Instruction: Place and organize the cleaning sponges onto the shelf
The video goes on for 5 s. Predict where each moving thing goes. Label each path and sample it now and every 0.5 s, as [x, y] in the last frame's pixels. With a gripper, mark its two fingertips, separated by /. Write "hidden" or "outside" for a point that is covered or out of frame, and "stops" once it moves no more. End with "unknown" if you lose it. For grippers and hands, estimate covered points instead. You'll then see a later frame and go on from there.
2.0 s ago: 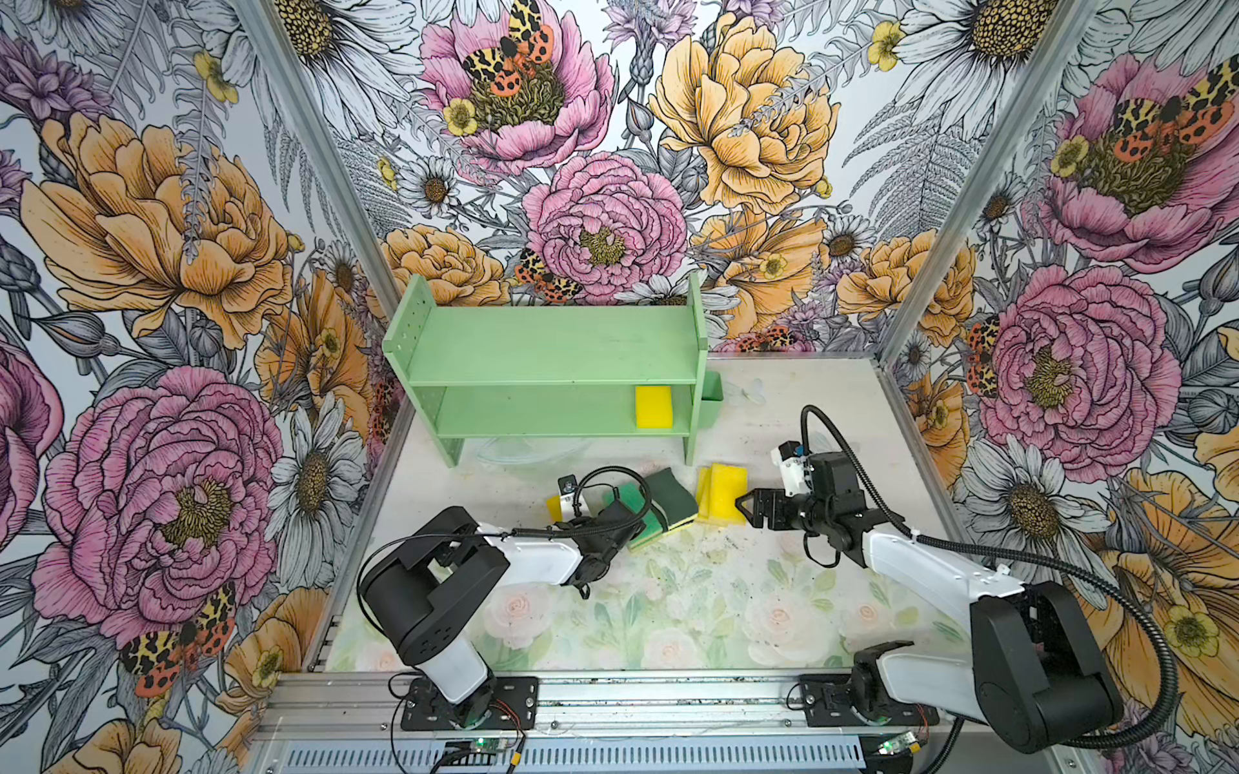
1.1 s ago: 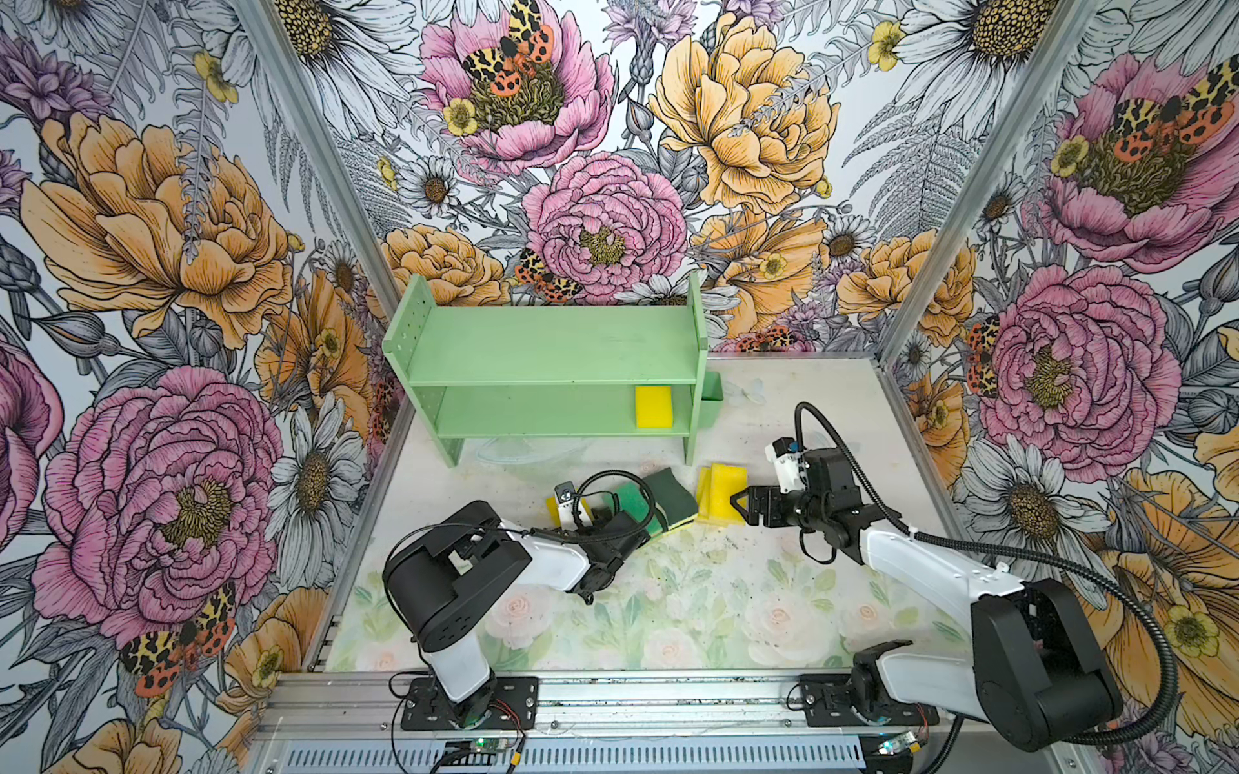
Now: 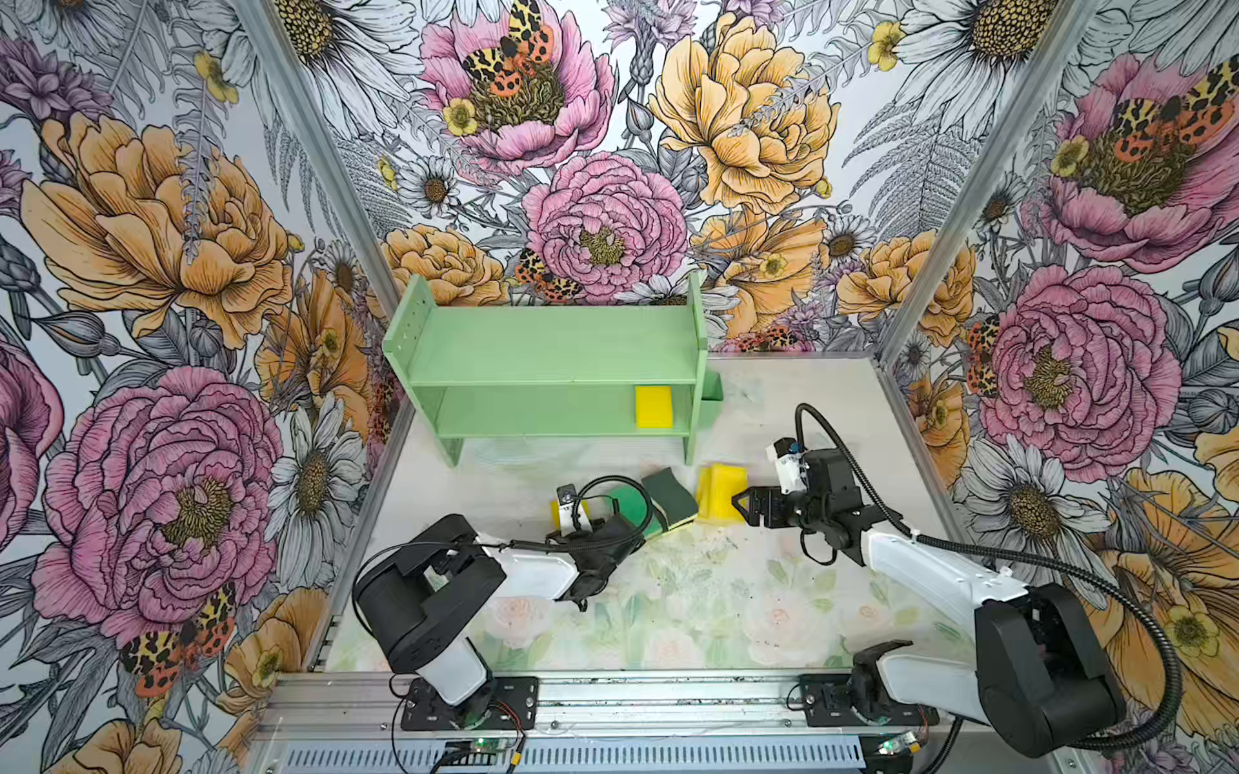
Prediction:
yellow sponge: [571, 511] [579, 497] [587, 484] [591, 451] [602, 426] [609, 417] [615, 412] [618, 410] stops
robot's left gripper: [559, 534]/[590, 525] [552, 529]/[584, 520] [563, 502]/[597, 500] [566, 465]/[602, 465] [579, 440]/[613, 442] [578, 432]/[610, 434] [588, 426]/[620, 428] stops

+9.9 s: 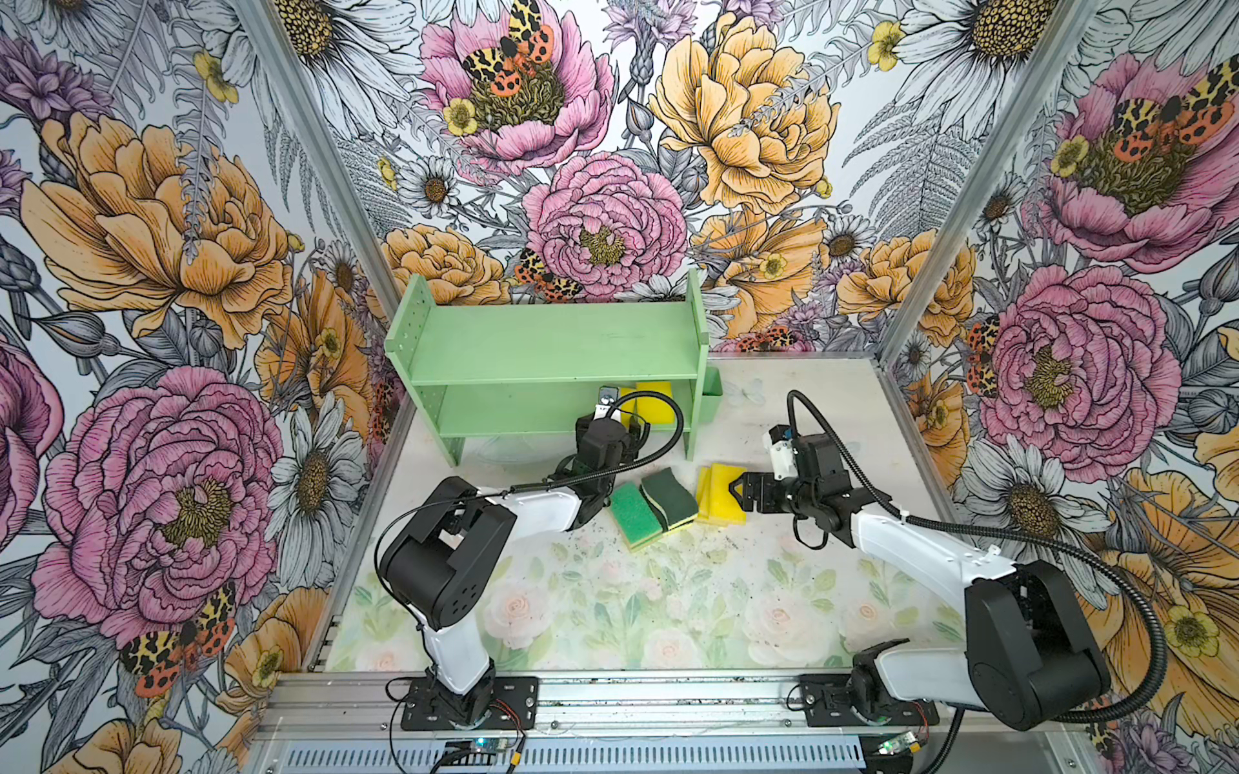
robot's left gripper: [598, 415]/[633, 419] [596, 417]/[634, 422] [590, 414]/[630, 419] [581, 425]/[626, 431] [585, 443]/[629, 447] [613, 457]/[642, 456] [622, 436]/[639, 437] [622, 435]/[640, 437] [625, 431]/[645, 435] stops

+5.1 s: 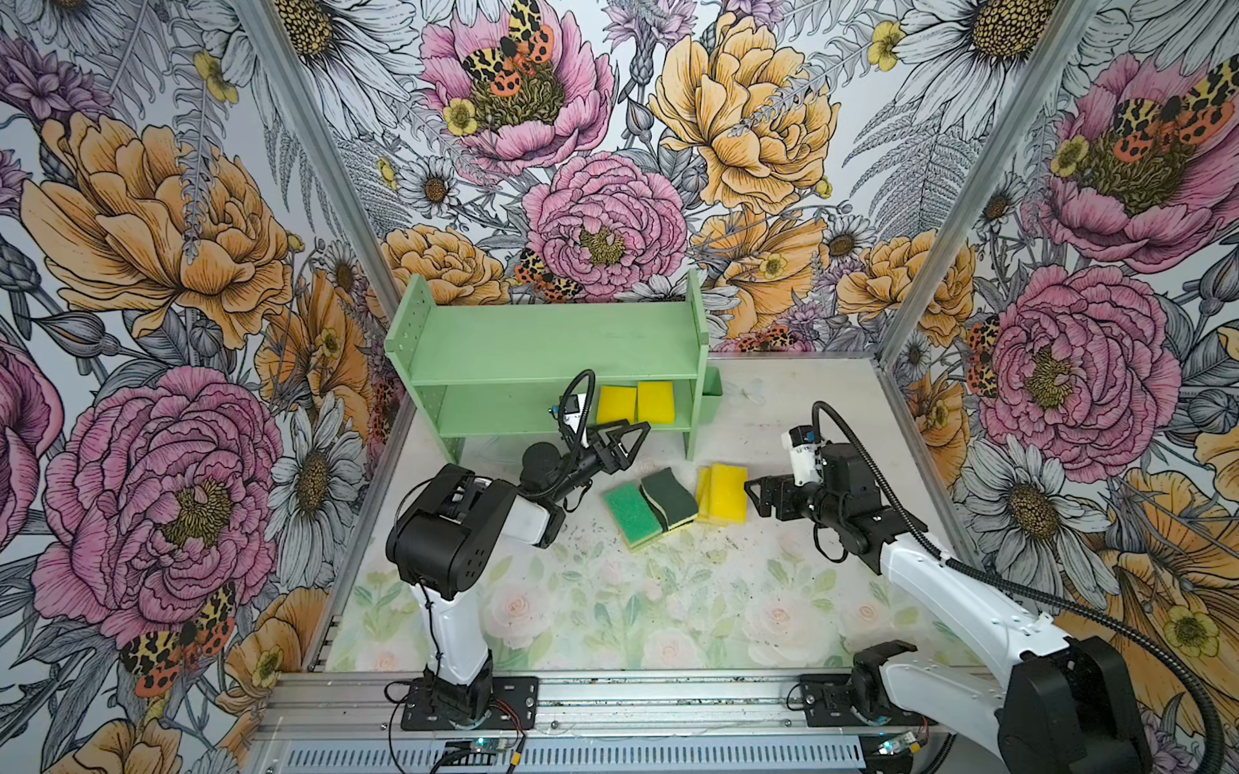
robot's left gripper: [629, 423]/[649, 426] [632, 419]/[652, 423] [639, 424]/[664, 429] [644, 447]/[688, 454] [599, 510]/[647, 495] [615, 532]/[662, 513] [617, 546]/[663, 527] [613, 541]/[655, 524] stops

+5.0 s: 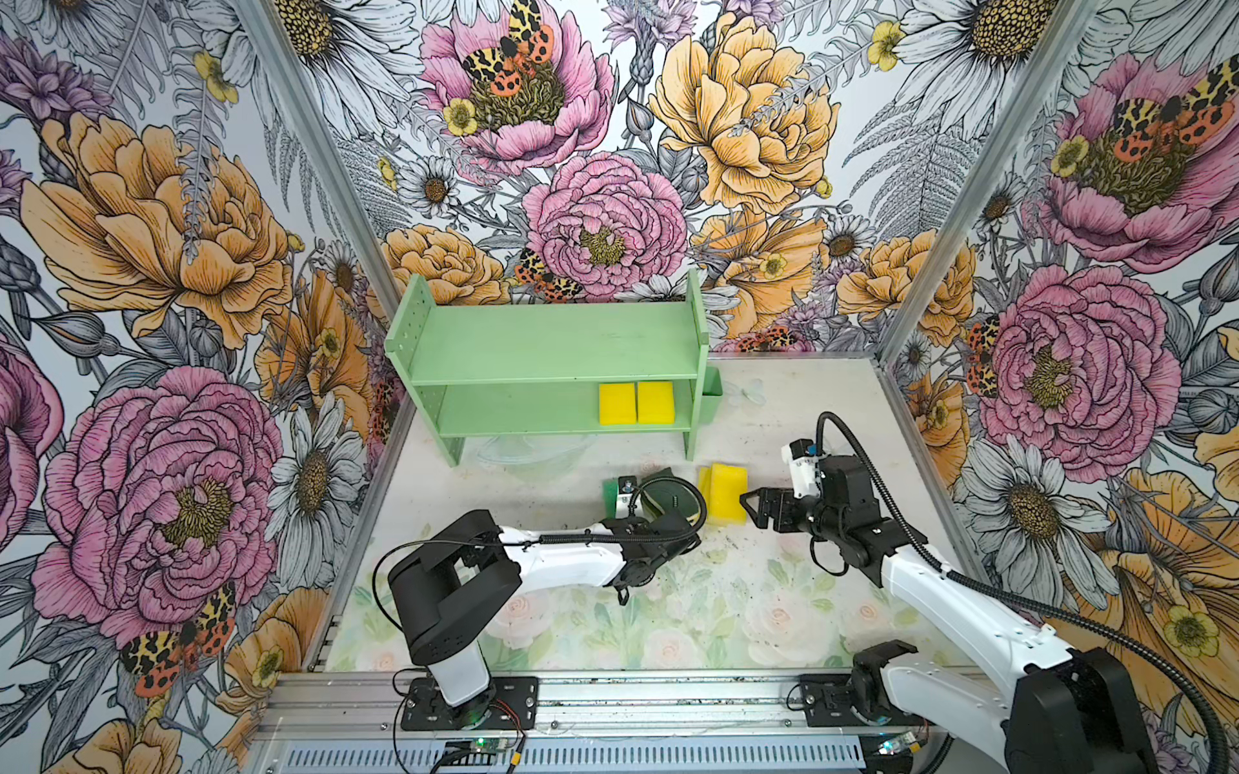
green sponge: [621, 505] [621, 505] [622, 505] [623, 503] [623, 501] [616, 489] [586, 457] [564, 429] [558, 414] [561, 409] [566, 406]
robot's left gripper: [607, 534]/[649, 531] [605, 534]/[645, 530] [608, 531]/[644, 528] [611, 529]/[643, 527] [611, 528]/[640, 525] [606, 521]/[636, 518] [578, 486]/[610, 482] [539, 461]/[570, 455] [546, 451]/[577, 448] [549, 435]/[579, 434] [554, 432]/[583, 432]
robot's right gripper: [741, 499]/[777, 499] [741, 499]/[777, 499] [741, 500]/[777, 500] [740, 502]/[776, 502] [740, 502]/[776, 502] [739, 504]/[775, 504] [739, 503]/[775, 504] [737, 495]/[773, 496] [734, 485]/[771, 486] stops

